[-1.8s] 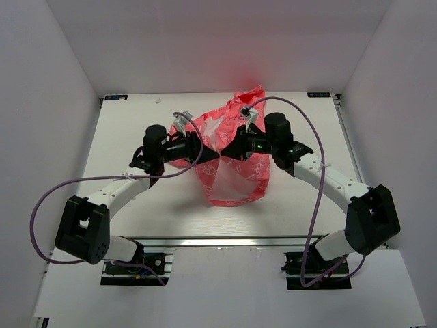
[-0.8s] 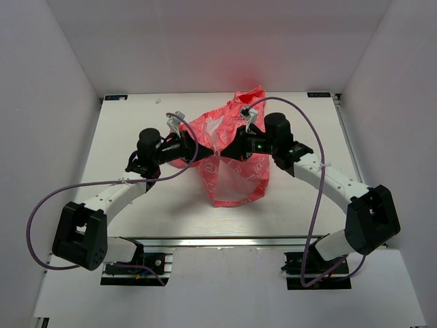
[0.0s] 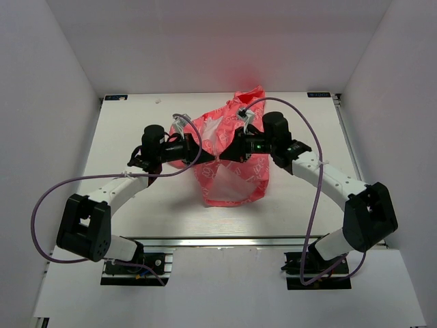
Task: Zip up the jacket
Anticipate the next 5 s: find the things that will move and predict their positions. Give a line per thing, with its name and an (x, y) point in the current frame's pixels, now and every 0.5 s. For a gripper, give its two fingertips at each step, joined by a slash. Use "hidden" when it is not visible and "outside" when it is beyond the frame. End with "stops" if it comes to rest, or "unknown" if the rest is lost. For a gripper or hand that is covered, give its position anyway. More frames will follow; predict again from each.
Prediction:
robot's left gripper: (214, 158)/(214, 158) (215, 157)/(215, 157) (216, 158)/(216, 158) (216, 159)/(216, 159) (216, 158)/(216, 158) (216, 159)/(216, 159) (216, 159)/(216, 159) (216, 160)/(216, 160) (214, 164)/(214, 164) (214, 174)/(214, 174) (217, 171)/(217, 171)
robot's right gripper: (219, 155)/(219, 155) (217, 156)/(224, 152) (225, 171)/(236, 164) (215, 174)/(224, 170) (214, 169)/(218, 167) (214, 167)/(217, 166) (214, 167)/(214, 167) (216, 162)/(216, 162) stops

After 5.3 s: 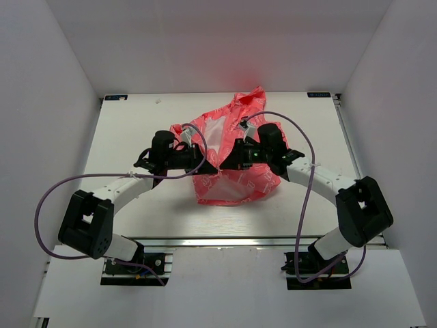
robot's left gripper: (217, 171)/(217, 171) (218, 170)/(218, 170) (218, 170)/(218, 170) (221, 165)/(221, 165) stops
robot's right gripper: (220, 166)/(220, 166) (219, 169)/(221, 169) (219, 171)/(223, 171) (232, 167)/(236, 164) (225, 176)/(228, 174) (223, 172)/(226, 170) (224, 171)/(227, 170) (223, 169)/(227, 167) (222, 166)/(226, 165) (223, 164)/(223, 164) (226, 159)/(226, 159)

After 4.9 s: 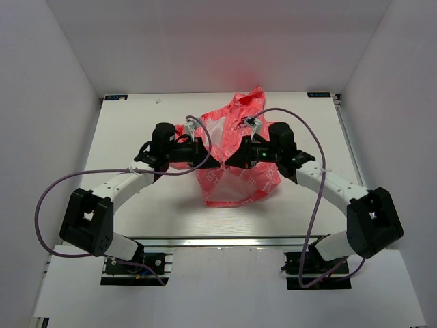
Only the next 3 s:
robot's left gripper: (220, 164)/(220, 164) (218, 165)/(218, 165) (213, 180)/(213, 180) (209, 191)/(209, 191) (208, 187)/(208, 187) (195, 167)/(212, 164) (117, 148)/(132, 133)
robot's right gripper: (226, 161)/(226, 161) (224, 154)/(224, 154) (220, 143)/(220, 143) (222, 106)/(222, 106) (220, 101)/(220, 101) (246, 93)/(261, 92) (295, 108)/(313, 115)

